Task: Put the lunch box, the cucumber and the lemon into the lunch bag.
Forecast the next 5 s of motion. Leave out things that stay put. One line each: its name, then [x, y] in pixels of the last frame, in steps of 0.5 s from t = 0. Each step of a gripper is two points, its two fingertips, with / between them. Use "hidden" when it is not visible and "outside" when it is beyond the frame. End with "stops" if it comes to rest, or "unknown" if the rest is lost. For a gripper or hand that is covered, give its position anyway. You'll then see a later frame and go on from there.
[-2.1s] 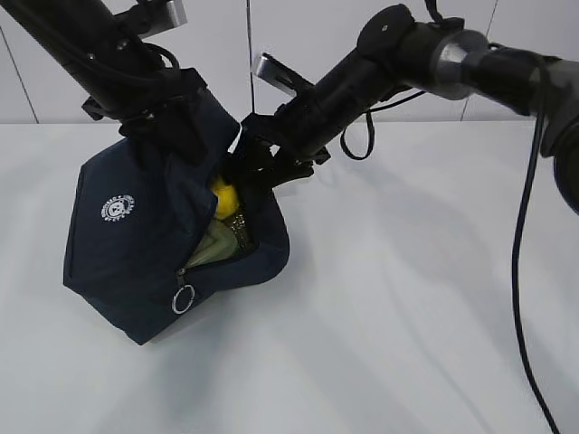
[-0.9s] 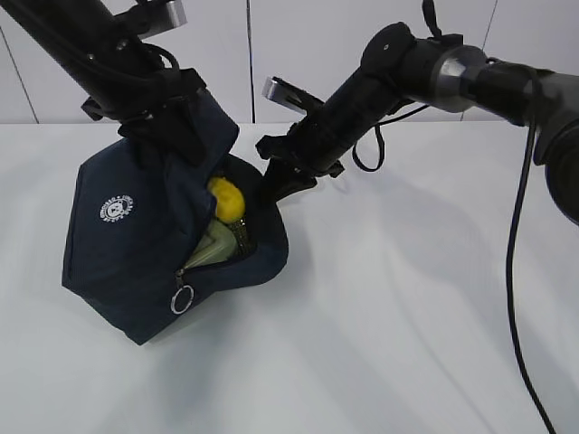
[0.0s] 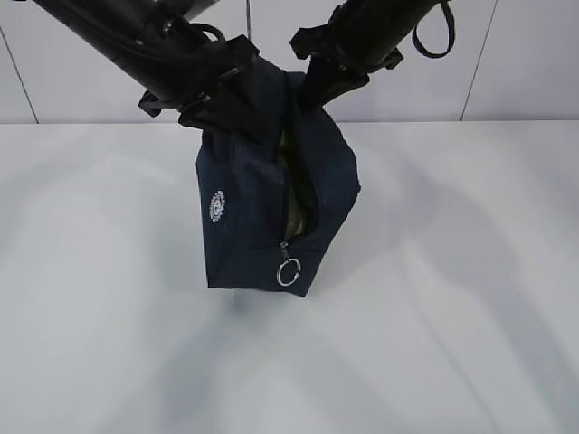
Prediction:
navy lunch bag: [273, 183] [279, 184] [290, 206] [290, 206] [284, 203] stops
pale green lunch box: [286, 212] [291, 223] [301, 238] hidden hidden hidden hidden hidden hidden hidden hidden
robot's left gripper: [263, 142]/[265, 141] [277, 166]/[279, 165] [283, 176]/[286, 175] [272, 181]/[296, 174] [229, 95]/[255, 94] outside outside [95, 21]/[125, 24] [75, 118]/[104, 125] stops
robot's right gripper: [303, 105]/[303, 105] [311, 101]/[311, 101] [311, 129]/[313, 129] [298, 122]/[324, 122] outside outside outside outside [501, 91]/[536, 84] [381, 219]/[403, 193] [333, 257]/[357, 251]

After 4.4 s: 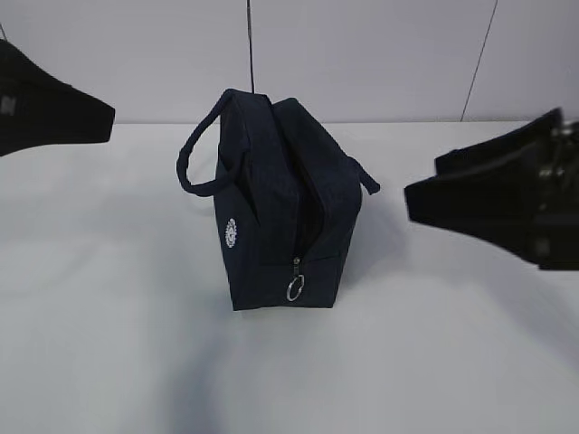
robot's left gripper: [76, 116]/[105, 123] [76, 114]/[105, 121] [76, 114]/[105, 121] [76, 114]/[105, 121] [76, 113]/[105, 120] [76, 113]/[105, 120] [79, 115]/[107, 121] [81, 115]/[108, 120] [81, 115]/[108, 120] [82, 116]/[110, 122] [86, 129]/[113, 135]
robot's right gripper: [404, 204]/[428, 179] [340, 258]/[363, 246] [322, 279]/[347, 282] [298, 289]/[326, 292] [291, 279]/[318, 282] [275, 276]/[301, 279] [283, 287]/[299, 288] [286, 289]/[289, 289] [296, 293]/[296, 293] [301, 275]/[301, 275] [303, 252]/[303, 252]

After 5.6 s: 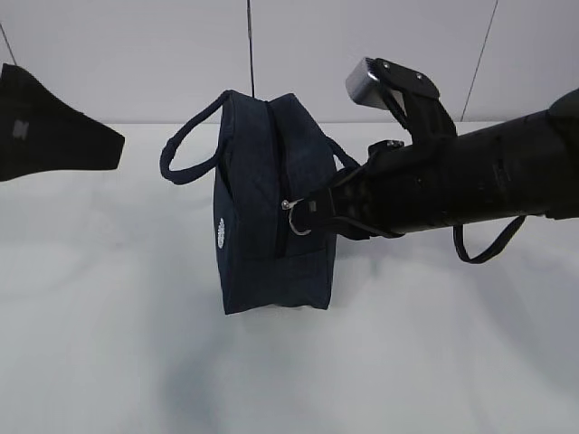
navy lunch bag: [273, 203] [272, 207] [273, 208] [274, 208] [275, 209] [277, 211] [278, 217] [279, 222] [270, 236] [266, 249] [269, 256]
robot's left gripper: [88, 144]/[115, 151] [155, 187]/[179, 194] [206, 206]/[237, 212] [232, 221]/[264, 228] [256, 232]/[258, 232] [260, 235]/[261, 235] [263, 243]/[263, 243] [263, 244]/[263, 244] [233, 287]/[233, 287] [232, 301]/[233, 301] [232, 310]/[232, 310]
robot's right gripper: [295, 218]/[295, 218] [293, 230]/[293, 230] [293, 230]/[293, 230] [293, 230]/[293, 230] [292, 231]/[292, 231] [285, 205]/[285, 205] [280, 163]/[280, 163] [284, 132]/[284, 132] [268, 122]/[268, 122] [287, 110]/[287, 110] [301, 98]/[301, 98]

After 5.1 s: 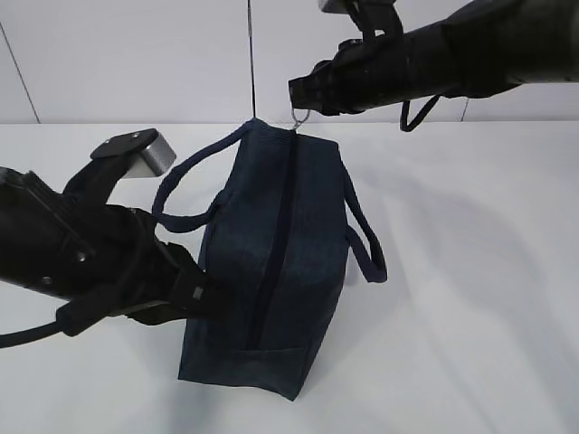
navy lunch bag: [270, 258] [266, 264] [270, 266] [267, 271] [267, 272] [264, 274] [251, 271] [217, 250] [211, 240] [212, 233] [222, 236]
robot's left gripper: [232, 311]/[232, 311] [228, 307]/[228, 307] [231, 306]/[234, 307] [214, 259]/[241, 264] [203, 174]/[231, 177] [233, 177]/[260, 180] [240, 206]/[256, 207] [245, 169]/[245, 169] [231, 162]/[231, 162] [226, 139]/[226, 139] [232, 140]/[232, 140]
robot's right gripper: [298, 101]/[298, 101] [290, 130]/[290, 130] [284, 129]/[284, 129] [278, 133]/[278, 133] [276, 135]/[276, 135] [276, 135]/[276, 135] [276, 135]/[276, 135] [277, 133]/[277, 133] [287, 129]/[287, 129] [283, 129]/[283, 129] [282, 131]/[282, 131]

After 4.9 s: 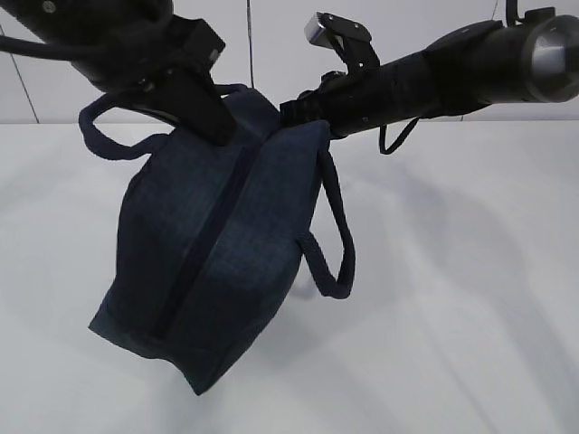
navy lunch bag: [217, 233] [239, 245] [240, 241] [250, 237] [272, 207] [283, 202] [295, 198] [301, 195] stops
robot's left gripper: [230, 137]/[230, 137] [248, 163]/[248, 163] [256, 164]/[256, 164] [256, 163]/[256, 163] [295, 113]/[295, 113] [315, 114]/[315, 114] [264, 120]/[289, 101] [183, 44]/[218, 34] outside outside outside
robot's right gripper: [282, 131]/[282, 131] [290, 128]/[290, 128] [289, 128]/[290, 128] [286, 101]/[302, 101] [359, 26]/[376, 30] [365, 31]/[380, 34] [363, 31]/[378, 36] outside outside stops

